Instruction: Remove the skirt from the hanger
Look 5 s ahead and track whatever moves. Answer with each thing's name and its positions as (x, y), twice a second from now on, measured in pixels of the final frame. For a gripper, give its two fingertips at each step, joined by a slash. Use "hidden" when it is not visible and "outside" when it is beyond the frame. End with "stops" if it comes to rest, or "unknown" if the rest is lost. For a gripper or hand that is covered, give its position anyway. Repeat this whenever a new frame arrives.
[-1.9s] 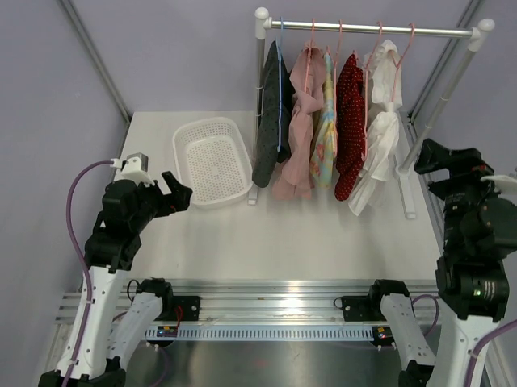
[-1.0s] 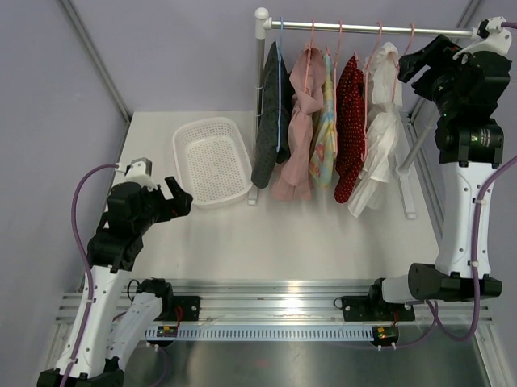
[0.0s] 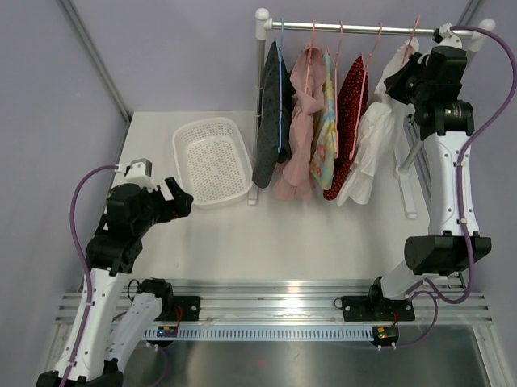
white skirt: (378, 127) (387, 139) (385, 187) (391, 199) (389, 206) (382, 220) (391, 245) (365, 207) (317, 251) (179, 200) (199, 126)
red polka-dot skirt: (348, 127) (352, 133) (352, 132) (352, 128) (353, 130) (351, 127) (351, 129) (350, 129) (355, 120) (354, 136) (351, 125)
pink wire hanger: (400, 77) (418, 96) (409, 152) (417, 175) (417, 179) (412, 178) (409, 188) (396, 220) (386, 242) (386, 227) (387, 227)
robot's left gripper: (164, 201)/(191, 196) (186, 196)/(213, 198) (326, 203)/(349, 228) (363, 221)/(385, 250) (381, 255)/(381, 255) (345, 337)/(345, 337) (382, 354)/(382, 354) (332, 253)/(332, 253) (289, 210)/(289, 210) (162, 105)/(162, 105) (179, 47)/(179, 47)
robot's right gripper: (388, 82)/(388, 82) (407, 91)/(407, 91) (393, 149)/(393, 149) (398, 162)/(398, 162) (397, 167)/(397, 167) (400, 171)/(400, 171) (401, 176)/(401, 176) (383, 208)/(383, 208) (377, 232)/(377, 232) (377, 214)/(377, 214) (377, 218)/(377, 218)

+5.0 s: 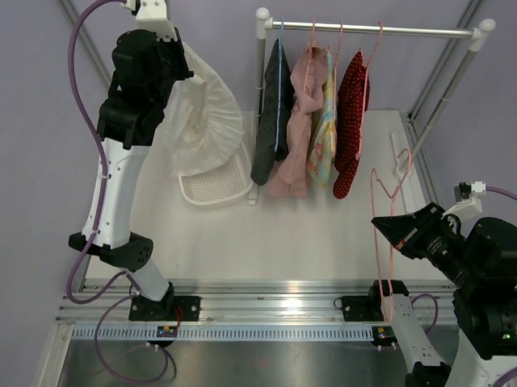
white skirt: (200, 121) (220, 163) stops
red polka-dot skirt: (351, 124) (357, 133) (355, 133) (353, 132) (352, 131) (352, 130) (352, 130) (353, 127) (355, 129) (371, 127) (361, 182)
pink wire hanger: (387, 227) (389, 217) (393, 168) (398, 115) (400, 83) (399, 84) (406, 86) (406, 83) (412, 87) (406, 87) (405, 87)
pink wire hanger: (365, 88) (368, 90) (368, 89) (367, 88) (366, 87) (366, 88) (365, 89) (367, 89) (371, 87) (401, 91) (387, 141)
robot's left gripper: (180, 48)/(180, 48) (184, 146)/(212, 142) (146, 183)/(178, 177) (154, 210)/(185, 206) (153, 210)/(184, 206) (153, 210)/(184, 205) (152, 210)/(183, 205) (149, 210)/(180, 204) (148, 211)/(179, 204) (164, 194)/(192, 190) (286, 190)/(308, 212)
robot's right gripper: (376, 219)/(376, 219) (378, 212)/(378, 212) (385, 140)/(385, 140) (401, 76)/(401, 77) (396, 88)/(396, 88) (416, 91)/(446, 112) (383, 61)/(409, 72) (362, 86)/(372, 91) (369, 85)/(369, 85) (397, 87)/(397, 87) (384, 138)/(384, 138)

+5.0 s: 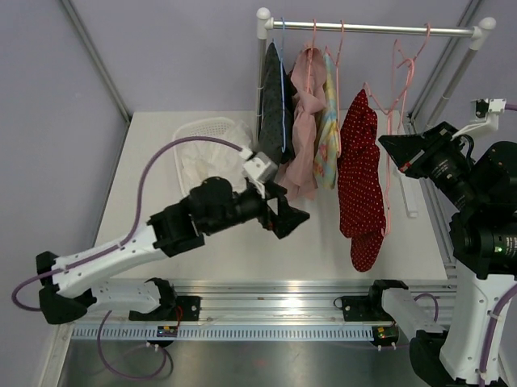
red polka-dot skirt: (361, 182) (362, 201) (362, 203) (362, 204) (363, 203) (358, 203) (359, 208) (360, 209) (358, 209) (327, 208) (244, 192)
pink wire hanger: (387, 141) (389, 167) (389, 168) (389, 169) (390, 172) (390, 173) (389, 175) (388, 175) (389, 177) (389, 184) (392, 189)
robot's left gripper: (286, 190)/(308, 213) (342, 215)/(363, 245) (357, 236)/(376, 272) (353, 231)/(374, 262) (356, 226)/(371, 248) (344, 223)/(358, 243) (341, 222)/(360, 253) (348, 227)/(365, 259) (370, 249)/(370, 249) (249, 210)/(249, 210) (157, 149)/(157, 149)
robot's right gripper: (384, 138)/(384, 138) (387, 163)/(387, 163) (385, 165)/(385, 165) (385, 165)/(385, 165) (386, 170)/(386, 170) (386, 172)/(386, 172) (385, 173)/(385, 173) (385, 173)/(385, 173) (384, 173)/(384, 173) (396, 183)/(396, 183) (403, 185)/(403, 185)

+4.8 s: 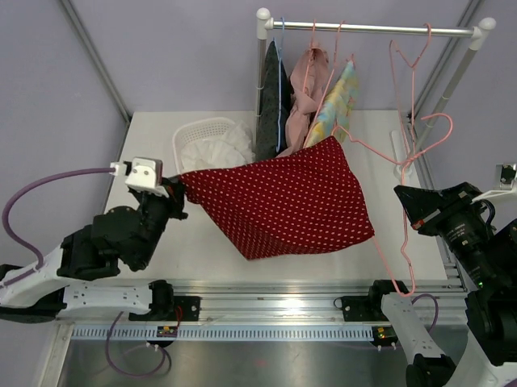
red polka-dot skirt: (287, 202) (161, 174) (195, 155) (211, 148) stops
pastel floral skirt: (331, 119) (328, 125) (329, 124) (329, 123) (328, 123) (326, 123) (330, 123) (332, 123) (330, 123) (335, 124) (341, 156)
pink wire hanger: (406, 87) (405, 87) (403, 87) (401, 86) (399, 83) (398, 81) (416, 85) (413, 84) (416, 84) (413, 84) (409, 84)
pink wire hanger: (390, 189) (396, 188) (394, 187) (392, 169) (390, 126) (388, 82) (397, 84) (389, 81) (389, 81) (391, 82) (393, 83)
pink wire hanger: (331, 87) (332, 87) (335, 87) (337, 86) (336, 84) (336, 82) (339, 85) (340, 85) (338, 85) (351, 87) (365, 119)
robot's left gripper: (184, 175)/(184, 176) (145, 90)/(145, 90) (184, 68)/(184, 68) (187, 151)/(216, 149) (166, 205)/(197, 204) (166, 207)/(197, 206) (167, 207)/(197, 206) (168, 207)/(198, 206) (168, 208)/(198, 207) (168, 206)/(198, 206) (257, 166)/(281, 184)
robot's right gripper: (401, 186)/(401, 186) (405, 184)/(405, 184) (402, 182)/(402, 182) (394, 166)/(394, 166) (397, 87)/(397, 87) (385, 77)/(385, 77) (404, 85)/(435, 101) (354, 64)/(377, 74) (329, 92)/(330, 92) (340, 86)/(340, 86) (362, 139)/(362, 139)

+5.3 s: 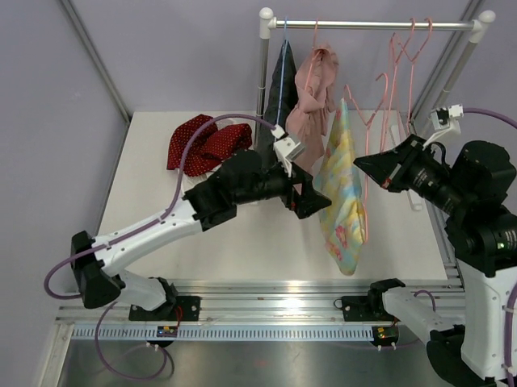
pastel floral skirt: (342, 192) (332, 195) (315, 189) (237, 170) (141, 160) (218, 150) (225, 163) stops
pink wire hanger: (410, 84) (402, 81) (397, 79) (396, 79) (398, 79) (400, 81) (406, 83) (407, 84) (409, 84) stops
pink wire hanger: (393, 83) (388, 81) (385, 79) (384, 78) (386, 79) (389, 81) (392, 83) stops
pink wire hanger: (364, 153) (366, 168) (366, 176) (375, 179) (384, 179) (376, 175) (376, 145) (376, 86) (366, 85) (361, 84) (362, 83)
robot's left gripper: (313, 178)/(331, 200) (342, 186)/(342, 186) (272, 168)/(272, 168) (180, 149)/(180, 149) (158, 101)/(158, 101) (188, 103)/(191, 103) (163, 141)/(193, 137) (151, 198)/(183, 195) (154, 205)/(185, 201) stops
robot's right gripper: (359, 161)/(359, 161) (363, 185)/(363, 185) (366, 189)/(366, 189) (378, 191)/(378, 191) (381, 190)/(381, 190) (378, 185)/(378, 185) (370, 153)/(370, 153) (373, 92)/(373, 92) (362, 93)/(363, 93) (367, 79)/(399, 89) (318, 70)/(345, 78)

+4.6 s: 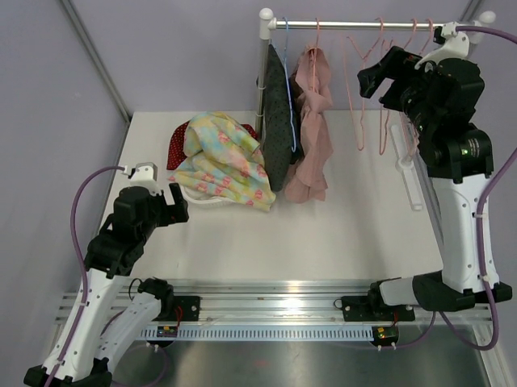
pink ruffled skirt: (310, 126) (310, 125) (312, 123) (319, 120) (337, 125) (350, 162) (350, 178) (362, 190) (352, 222) (371, 221) (360, 206)
pink wire hanger: (361, 83) (363, 83) (364, 82) (365, 81) (367, 83) (374, 83) (368, 82) stops
pink wire hanger: (313, 83) (313, 83) (315, 82) (323, 79) (351, 88) (367, 129) (371, 148) (377, 158) (372, 181) (381, 171) (378, 143)
robot's left gripper: (155, 205)/(186, 202) (155, 205)/(186, 202) (156, 205)/(187, 202) (156, 205)/(187, 202) (160, 200)/(190, 198) (287, 196)/(311, 218) (356, 223)/(376, 248) (375, 264)/(375, 265) (367, 308)/(367, 308) (389, 313)/(389, 314) (388, 285)/(388, 285)
robot's right gripper: (362, 74)/(394, 83) (314, 73)/(340, 80) (305, 73)/(322, 78) (313, 78)/(314, 78) (343, 84)/(343, 84) (350, 131)/(350, 131) (357, 142)/(357, 142) (364, 148)/(364, 148) (359, 174)/(360, 175) (367, 164)/(367, 164) (362, 129)/(363, 129)

